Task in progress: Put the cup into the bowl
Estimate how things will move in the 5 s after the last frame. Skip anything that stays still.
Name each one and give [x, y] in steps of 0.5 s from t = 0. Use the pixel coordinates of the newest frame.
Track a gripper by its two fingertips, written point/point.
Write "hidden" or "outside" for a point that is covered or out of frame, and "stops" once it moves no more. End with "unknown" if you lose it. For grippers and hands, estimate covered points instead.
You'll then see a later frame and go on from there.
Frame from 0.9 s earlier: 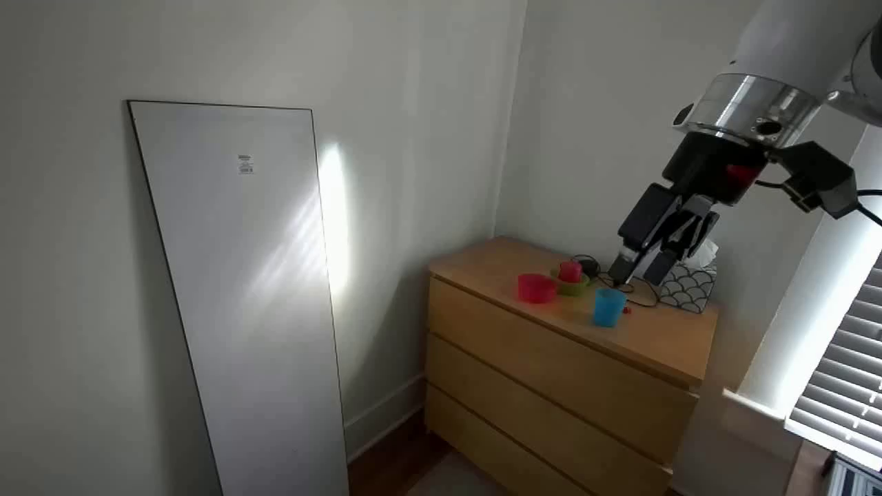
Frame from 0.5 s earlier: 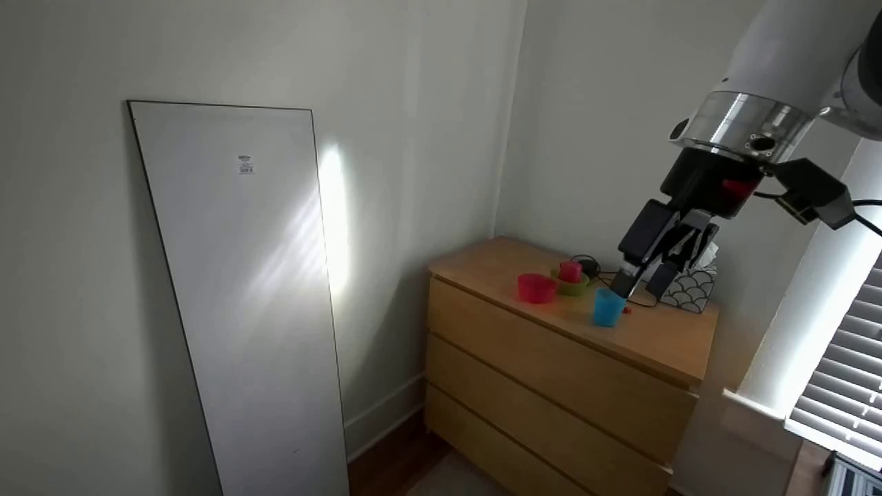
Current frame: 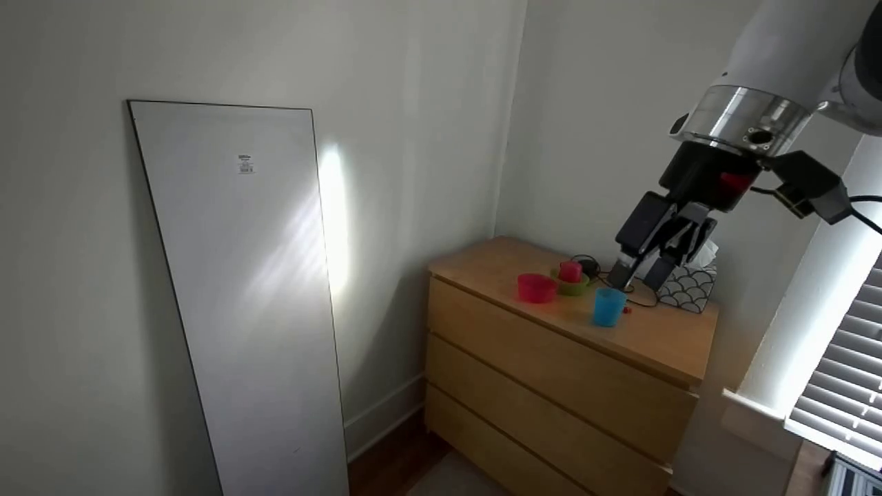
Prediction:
blue plastic cup: [609, 307] [609, 307] [609, 307] [609, 307] [609, 307] [609, 307] [609, 307] [609, 307] [609, 307] [607, 306] [597, 286]
gripper: [646, 285]/[614, 284] [638, 247]/[603, 231] [635, 245]/[602, 235] [628, 250]/[596, 248] [620, 256]/[591, 258] [618, 259]/[589, 261] [621, 270]/[592, 274] [614, 284]/[586, 290] [606, 295]/[585, 299] [599, 300]/[593, 301] [589, 281]/[588, 282]

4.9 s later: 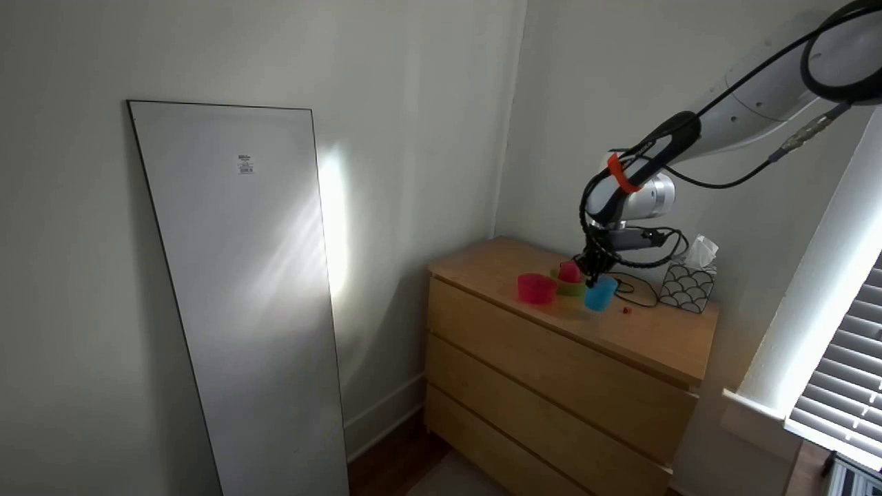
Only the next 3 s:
blue plastic cup: [601, 292] [574, 249] [566, 250] [559, 253] [551, 258] [542, 272] [537, 281]
gripper: [591, 287]/[590, 287] [567, 242]/[565, 242] [552, 236]/[551, 236] [550, 243]/[549, 243] [545, 252]/[544, 253] [536, 267]/[535, 267] [531, 275]/[529, 276]

